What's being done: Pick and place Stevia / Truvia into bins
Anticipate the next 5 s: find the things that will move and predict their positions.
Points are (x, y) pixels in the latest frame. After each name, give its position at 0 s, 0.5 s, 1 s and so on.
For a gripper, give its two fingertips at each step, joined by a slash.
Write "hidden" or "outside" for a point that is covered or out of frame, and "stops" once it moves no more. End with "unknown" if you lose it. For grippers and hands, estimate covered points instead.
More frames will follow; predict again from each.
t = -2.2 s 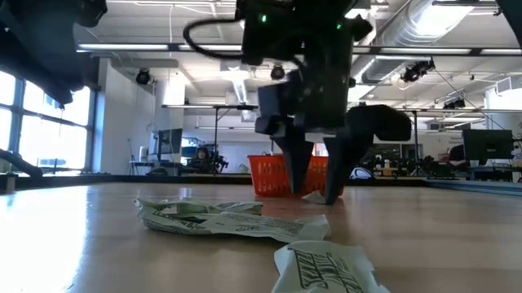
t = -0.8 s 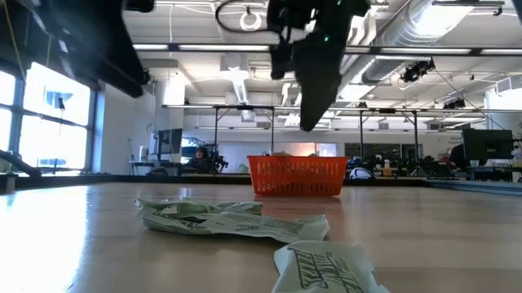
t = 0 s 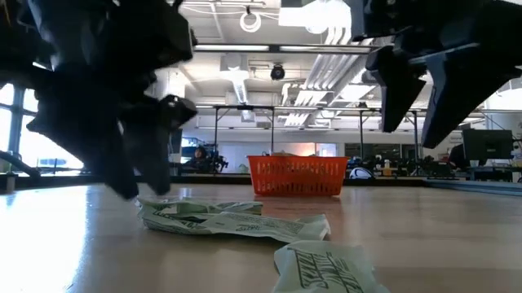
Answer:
green stevia packet: (173, 208) (186, 188) (259, 133) (280, 150) (281, 157) hidden (281, 157) stops
green stevia packet: (227, 208) (243, 207) (245, 207) (245, 207) (245, 207) (248, 204) (249, 154) (282, 112) (307, 148) (310, 157) (310, 157)
green stevia packet: (228, 213) (250, 212) (250, 212) (250, 212) (250, 212) (246, 212) (249, 212) stops
green stevia packet: (256, 226) (268, 227) stops
green stevia packet: (287, 226) (299, 227) stops
robot's left gripper: (168, 192)/(130, 197) (174, 209)/(169, 210) (263, 99)/(263, 99) (238, 125)/(247, 116) (120, 97)/(125, 79) (75, 109)/(69, 97) (65, 115)/(57, 107) (79, 108)/(72, 97) (117, 101)/(114, 89) (223, 152)/(226, 144) (240, 191)/(235, 188)
robot's right gripper: (422, 148)/(385, 135) (400, 138)/(378, 123) (402, 82)/(398, 78) (415, 116)/(393, 122) (288, 145)/(278, 156) (218, 201)/(239, 199) (236, 198)/(236, 198) (278, 121)/(278, 121) (312, 155)/(312, 155) (351, 122)/(343, 117) (396, 132)/(386, 127)

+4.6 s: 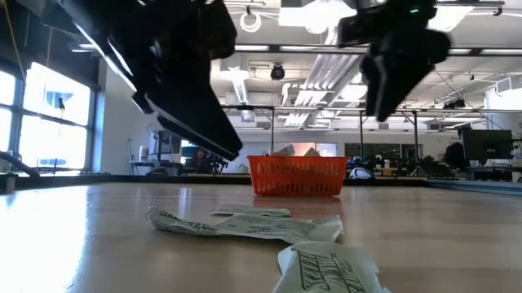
green stevia packet: (250, 212) (250, 212) (260, 189) (270, 165) hidden hidden hidden hidden (274, 155) stops
green stevia packet: (269, 228) (269, 228) (269, 228) (269, 228) (269, 228) (269, 228) (269, 228) (279, 210) (285, 119) (297, 132) (300, 146)
green stevia packet: (299, 227) (299, 227) (299, 227) (299, 227) (299, 227) (299, 227) (299, 227) (309, 230) (311, 224) stops
robot's left gripper: (236, 158)/(240, 149) (236, 208)/(228, 210) (249, 211)/(249, 212) (281, 104)/(281, 104) (244, 116)/(251, 109) (139, 119)/(129, 108) (95, 108)/(72, 95) (91, 110)/(68, 99) (90, 112)/(68, 103) (106, 102)/(88, 89) (115, 125)/(96, 112)
robot's right gripper: (375, 122)/(365, 118) (394, 136)/(386, 130) (387, 137)/(386, 129) (403, 126)/(406, 123) (383, 133)/(362, 133) (269, 150)/(264, 164) (223, 207)/(261, 190) (274, 256)/(289, 243) (281, 96)/(281, 96) (290, 132)/(291, 130) (289, 112)/(289, 107)

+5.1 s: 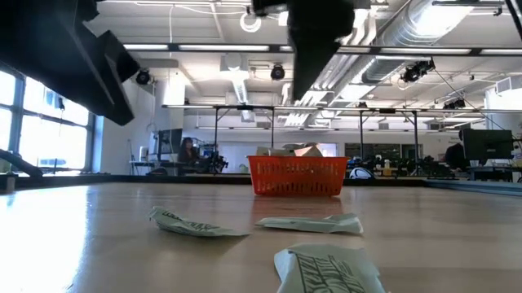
green stevia packet: (197, 225) (197, 225) (197, 225) (197, 225) (208, 217) (236, 182) (268, 132) (284, 134) (295, 149) (297, 155) (297, 156)
robot's left gripper: (128, 123)/(104, 111) (172, 163)/(143, 157) (174, 163)/(149, 147) (231, 163)/(210, 151) (211, 211)/(167, 220) (214, 221)/(211, 223) (274, 107)/(275, 107) (293, 134)/(294, 134) (288, 158)/(290, 159) (281, 151)/(284, 153) (274, 117)/(280, 107)
robot's right gripper: (297, 100)/(296, 95) (399, 74)/(399, 77) (384, 99)/(389, 108) (445, 121)/(433, 127) (450, 129)/(432, 126) (447, 130)/(437, 124) (443, 113)/(443, 114) (442, 113)/(442, 113) (441, 113)/(444, 114) (441, 113)/(444, 114) (473, 138)/(448, 135)

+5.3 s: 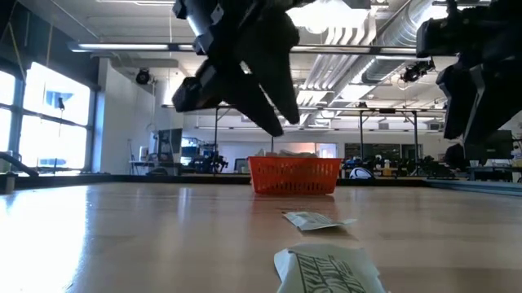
green stevia packet: (297, 156) (297, 156) (297, 156) (297, 156) (295, 157) (291, 160) (287, 163) (287, 163) (287, 163) (287, 163) hidden
green stevia packet: (316, 221) (321, 221) (271, 215) (244, 145) (245, 105) (261, 132) (277, 159) (277, 159) (277, 159) (277, 159) hidden
green stevia packet: (329, 273) (329, 273) (329, 273) (329, 273) (329, 273) (329, 273) (329, 273) (329, 273) (329, 273) (330, 273) (323, 261)
robot's left gripper: (281, 133)/(300, 118) (275, 193)/(340, 161) (271, 224)/(311, 229) (229, 192)/(231, 194) (261, 78)/(262, 78) (285, 151)/(286, 150) (282, 136)/(286, 135) (265, 97)/(275, 81) (265, 153)/(320, 122) (273, 211)/(359, 181) (196, 291)/outside
robot's right gripper: (469, 145)/(447, 141) (476, 144)/(461, 140) (495, 143)/(483, 142) (477, 140)/(474, 139) (454, 140)/(456, 139) (448, 135)/(458, 141) (436, 136)/(449, 141) (449, 141)/(454, 143) (473, 149)/(466, 139) (456, 143)/(454, 132) (460, 144)/(458, 132)

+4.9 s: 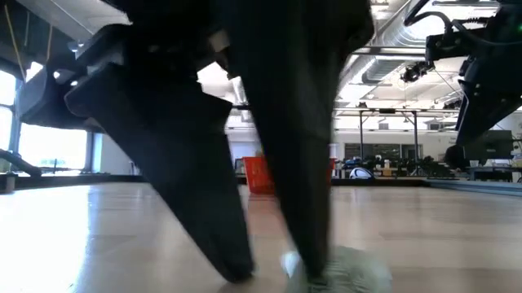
green stevia packet: (336, 273) (268, 209) (272, 116) (278, 142) (273, 155) stops
robot's left gripper: outside (255, 219)/(260, 220) (270, 99)/(272, 99) (283, 137)/(284, 136) (257, 122)/(272, 118) outside outside (169, 21)/outside (119, 59)/(109, 25) (124, 74)/(116, 45) (104, 115)/(96, 95)
robot's right gripper: (459, 144)/(457, 132) (468, 146)/(467, 133) (493, 143)/(488, 131) outside outside outside outside outside/(431, 24) outside/(430, 35) outside (434, 43)/(410, 68)

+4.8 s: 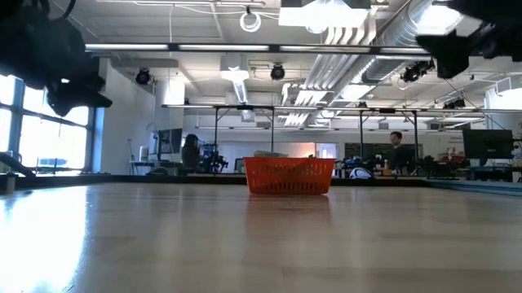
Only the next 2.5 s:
robot's left gripper: (112, 103)/(105, 80) (104, 115)/(96, 96) stops
robot's right gripper: outside/(417, 33) (436, 62)/(411, 82) stops

